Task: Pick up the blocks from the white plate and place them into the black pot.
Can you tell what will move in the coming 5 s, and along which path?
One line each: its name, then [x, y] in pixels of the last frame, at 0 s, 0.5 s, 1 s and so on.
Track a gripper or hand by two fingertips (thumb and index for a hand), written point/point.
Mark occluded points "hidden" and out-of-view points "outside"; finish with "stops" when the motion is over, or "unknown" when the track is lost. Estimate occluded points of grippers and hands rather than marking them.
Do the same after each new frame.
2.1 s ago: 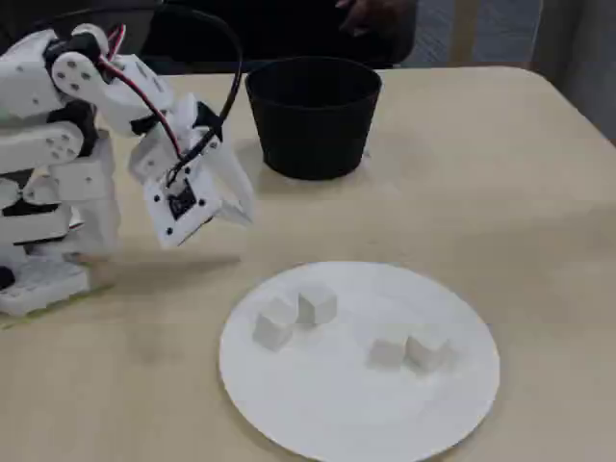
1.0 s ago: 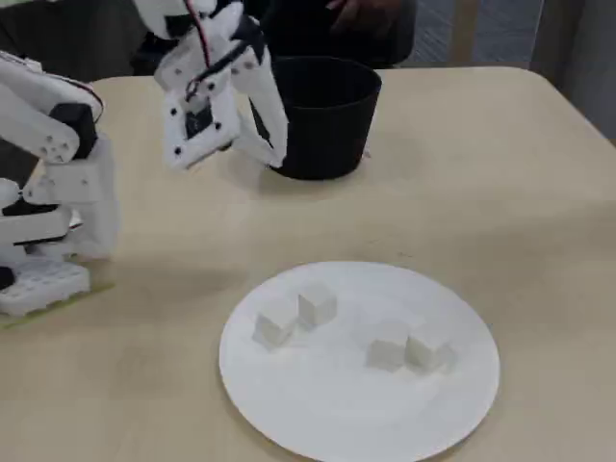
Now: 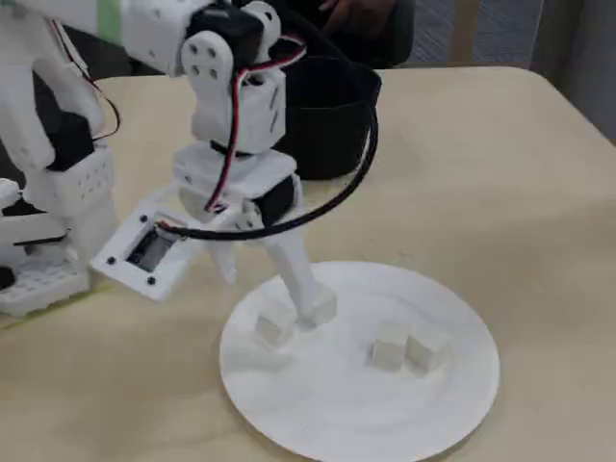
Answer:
white cube: [275, 323] [275, 323] [268, 314] [309, 220] [385, 73] hidden [328, 110] hidden hidden hidden hidden
human hand: [320, 10]/[324, 34] [306, 8]/[311, 32] [281, 7]/[286, 30] outside outside outside outside outside outside outside outside
gripper: [226, 281]/[294, 317] [229, 298]/[291, 336] [234, 309]/[256, 323] [298, 299]/[318, 306] [382, 93]/[401, 80] [329, 57]/[338, 41] [319, 65]/[339, 28] [325, 83]/[325, 82] [317, 196]/[317, 196] [288, 268]/[306, 280] [284, 283]/[323, 311]

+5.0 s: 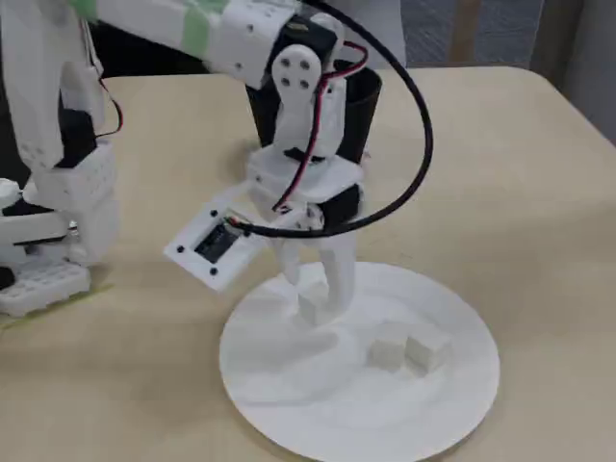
white cube: [317, 304] [321, 306] [359, 260] [406, 186] hidden hidden hidden [305, 90] hidden hidden hidden
gripper: [284, 283]/[323, 311] [309, 307]/[340, 326] [337, 301]/[356, 308] [392, 90]/[410, 75] [286, 41]/[295, 24] [308, 72]/[315, 58] [313, 84]/[320, 73] [296, 100]/[304, 90] [311, 87]/[313, 84] [407, 65]/[407, 65] [422, 200]/[422, 200]

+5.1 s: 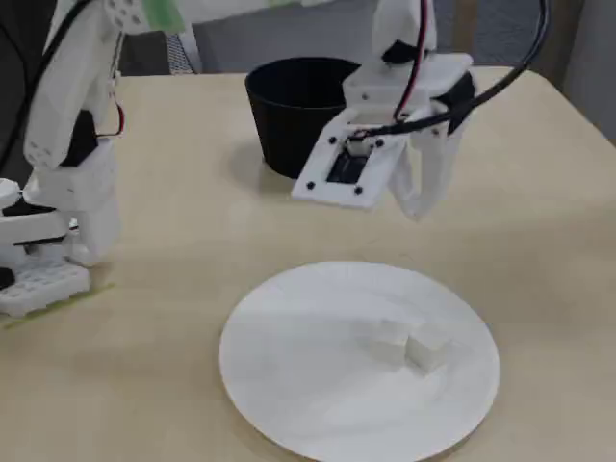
white cube: [428, 347] [428, 347] [428, 347] [428, 347] [428, 340] [484, 253] [502, 78] [357, 19] [296, 64] [309, 91] hidden
gripper: [419, 216]/[419, 216] [404, 274]/[450, 293] [407, 315]/[462, 343] [405, 319]/[458, 346] [405, 326]/[429, 339] [464, 303]/[488, 308] [513, 10]/outside [319, 17]/[330, 5] [287, 75]/[297, 67] [305, 91]/[318, 80] [321, 52]/[322, 51]

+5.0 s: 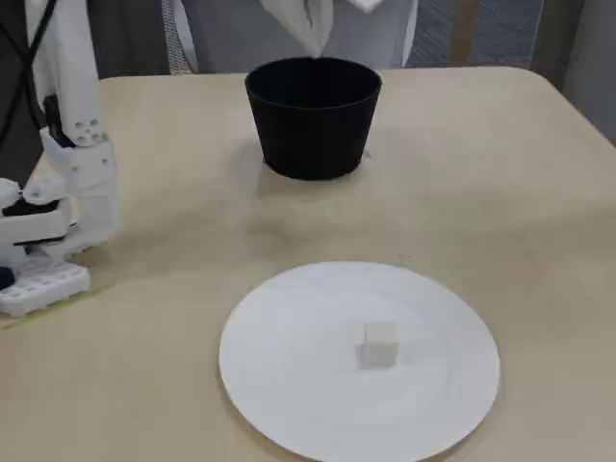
white cube: [380, 344] [380, 344] [380, 344] hidden hidden hidden hidden [469, 101] [388, 50] [328, 60] hidden
gripper: [321, 52]/[322, 51] [337, 117]/[337, 117] [340, 242]/[340, 242] [356, 293]/[357, 293] [343, 321]/[429, 313] [347, 344]/[422, 341] [361, 351]/[388, 350] [431, 273]/[455, 265] outside [322, 83]/[331, 70] [322, 90]/[350, 44]

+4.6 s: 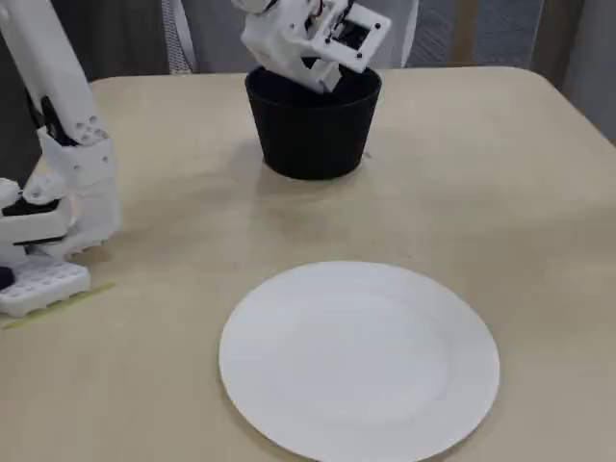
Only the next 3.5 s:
gripper: [323, 86]/[332, 73] [323, 89]/[348, 48] outside [304, 104]/[304, 104] [274, 187]/[274, 187] [266, 212]/[266, 212] stops

